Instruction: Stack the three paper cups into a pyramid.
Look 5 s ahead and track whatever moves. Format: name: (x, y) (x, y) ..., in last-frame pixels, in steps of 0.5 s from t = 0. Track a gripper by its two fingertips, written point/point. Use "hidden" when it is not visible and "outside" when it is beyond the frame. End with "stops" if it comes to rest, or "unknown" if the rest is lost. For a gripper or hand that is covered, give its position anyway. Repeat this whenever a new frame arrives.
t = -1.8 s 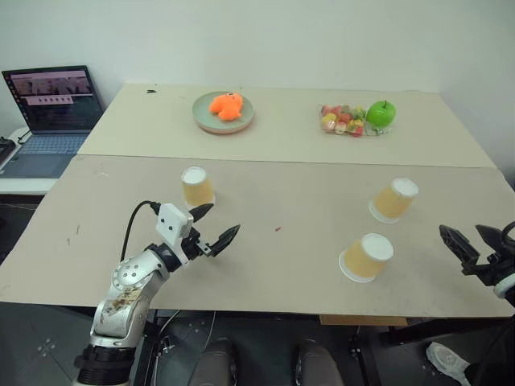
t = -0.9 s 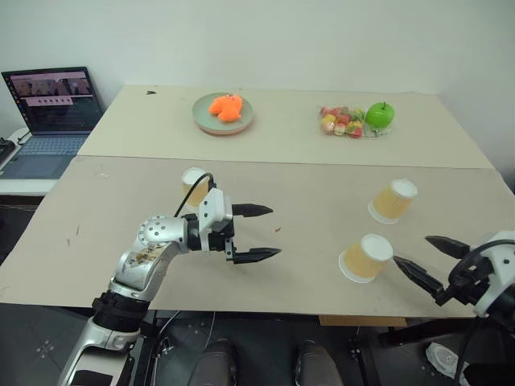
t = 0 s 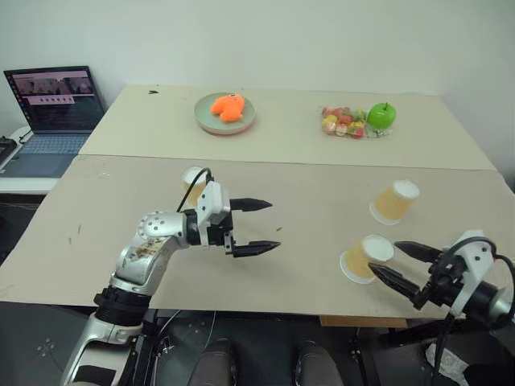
yellow paper cup: (365, 258) (328, 242) (291, 227) (262, 220) (247, 218) stops
yellow paper cup: (393, 201) (393, 201) (393, 201) (391, 199) (389, 197) (393, 199) (390, 198) (389, 197) (390, 197) (383, 189) (333, 194)
left gripper: (273, 205)/(281, 243) (251, 210)/(262, 246) (229, 214)/(243, 248) (213, 218)/(232, 249) (214, 216)/(234, 248) (253, 204)/(264, 244) (291, 196)/(295, 240) (302, 191)/(307, 235) (297, 188)/(304, 230) (276, 180)/(289, 219) (238, 184)/(257, 217)
right gripper: (394, 244)/(368, 263) (348, 223)/(328, 245) (302, 203)/(288, 227) (268, 194)/(258, 220) (271, 190)/(263, 216) (366, 165)/(345, 180) (438, 181)/(406, 186) (439, 196)/(406, 198) (414, 185)/(385, 190) (401, 172)/(372, 177) (344, 175)/(324, 189)

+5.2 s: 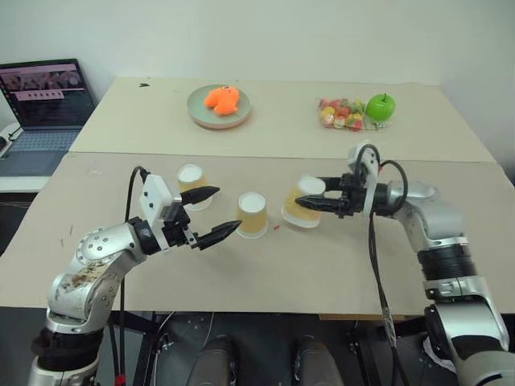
yellow paper cup: (303, 202) (284, 220) (282, 216) (288, 212) (288, 217) stops
left gripper: (220, 189)/(242, 220) (214, 186)/(239, 217) (216, 181)/(241, 212) (220, 175)/(245, 204) (199, 154)/(227, 177) (158, 149)/(191, 160) (134, 155)/(169, 160) (146, 157)/(179, 163) (168, 157)/(198, 166) (184, 166)/(212, 176) (189, 167)/(217, 178)
right gripper: (310, 179)/(295, 200) (287, 196)/(275, 221) (284, 192)/(273, 217) (306, 176)/(296, 194) (347, 179)/(334, 195) (355, 199)/(342, 214) (345, 213)/(333, 231) (341, 202)/(333, 222) (340, 195)/(332, 216) (340, 196)/(331, 218) (343, 199)/(332, 220)

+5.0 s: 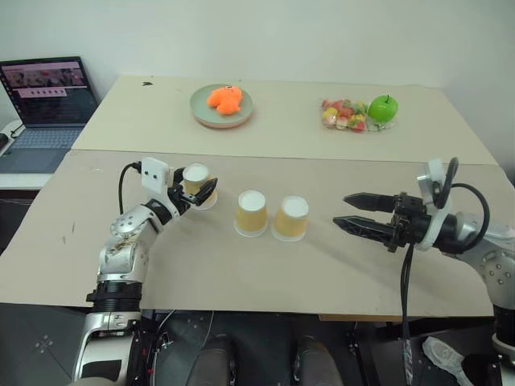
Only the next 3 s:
yellow paper cup: (200, 187) (205, 183) (273, 145) (281, 179) (278, 182) (276, 185) (275, 186)
left gripper: (189, 167)/(217, 178) (194, 162)/(217, 171) (266, 114)/(286, 138) (282, 149)/(294, 174) (277, 131)/(290, 157) (273, 113)/(286, 140) (251, 68)/(268, 88)
right gripper: (343, 199)/(332, 220) (344, 197)/(333, 218) (348, 207)/(339, 232) (355, 212)/(342, 237) (357, 210)/(344, 234) (359, 208)/(346, 231) (360, 207)/(347, 229)

